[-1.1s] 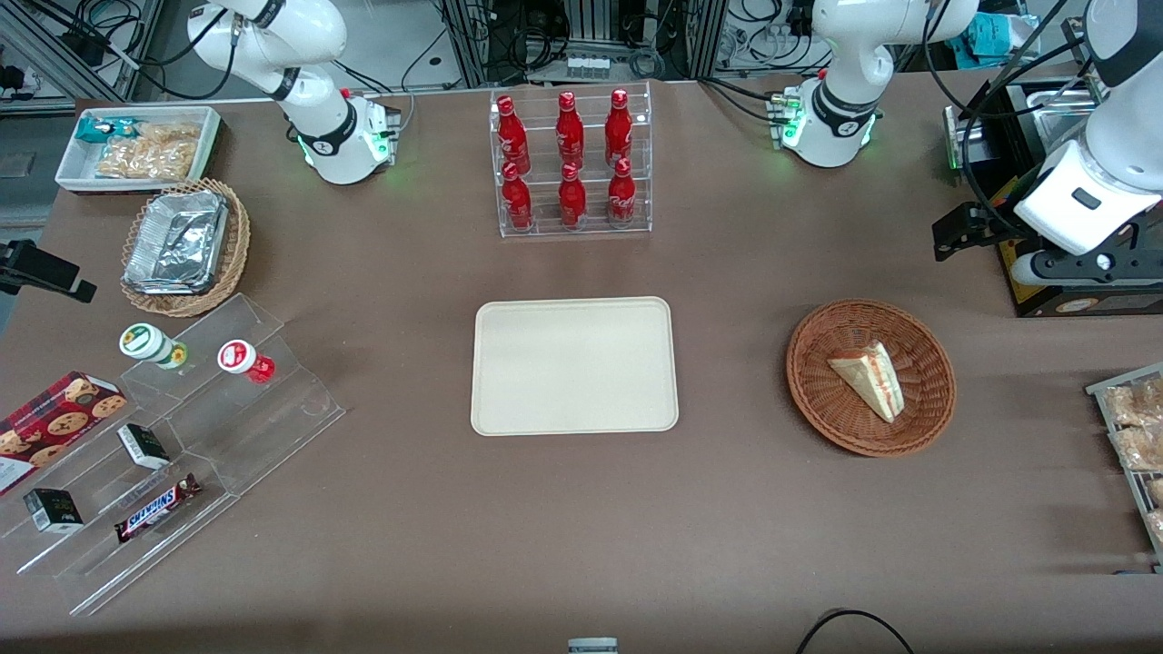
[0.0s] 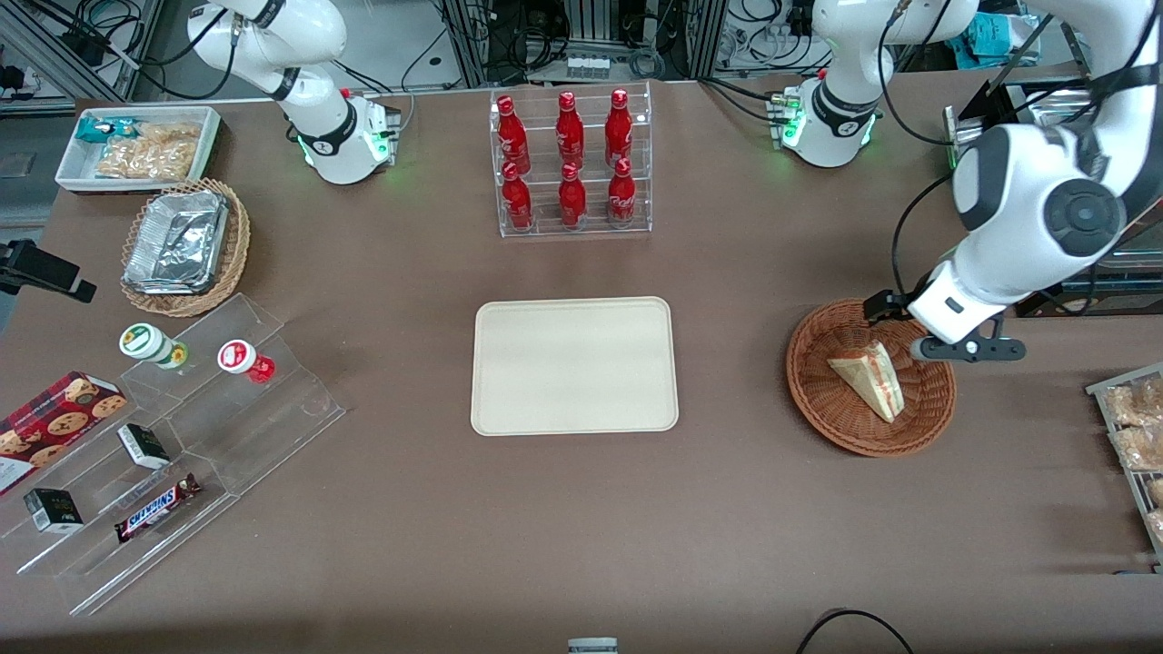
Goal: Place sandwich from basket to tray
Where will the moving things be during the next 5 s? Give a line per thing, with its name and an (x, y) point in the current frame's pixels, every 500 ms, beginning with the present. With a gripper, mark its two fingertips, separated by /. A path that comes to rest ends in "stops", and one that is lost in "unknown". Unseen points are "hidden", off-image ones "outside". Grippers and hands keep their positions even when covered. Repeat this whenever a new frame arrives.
wrapped triangular sandwich: (870, 378) (870, 378) (870, 383) (872, 386) (831, 385) (748, 382) (666, 378) (592, 369) (576, 371) stops
gripper: (874, 321)/(932, 322) (869, 345)/(916, 328) (862, 375)/(894, 342) (857, 371)/(875, 352) (865, 357)/(870, 351) (773, 346)/(780, 344) (664, 349)/(671, 348) (586, 342)/(593, 341) (573, 347)/(580, 346) (550, 346)/(587, 339) (615, 348)/(667, 334)

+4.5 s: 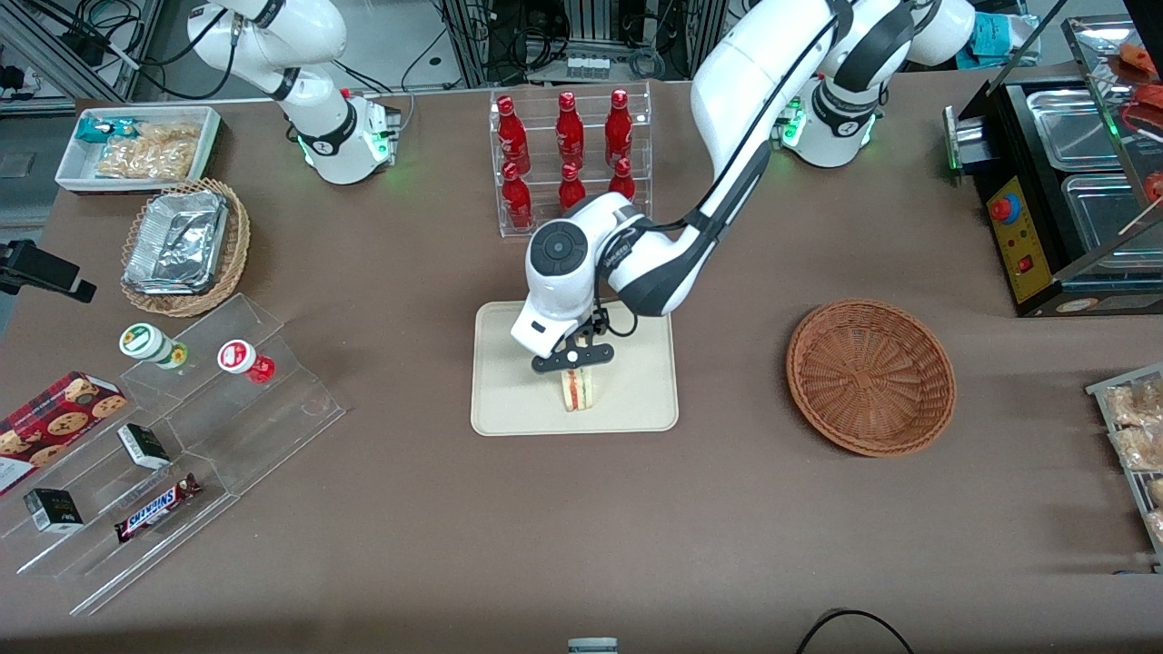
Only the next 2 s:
gripper: (550, 346)/(586, 340) (611, 347)/(663, 333) (722, 340)/(778, 331) (811, 305)/(871, 301) (892, 264)/(958, 267)

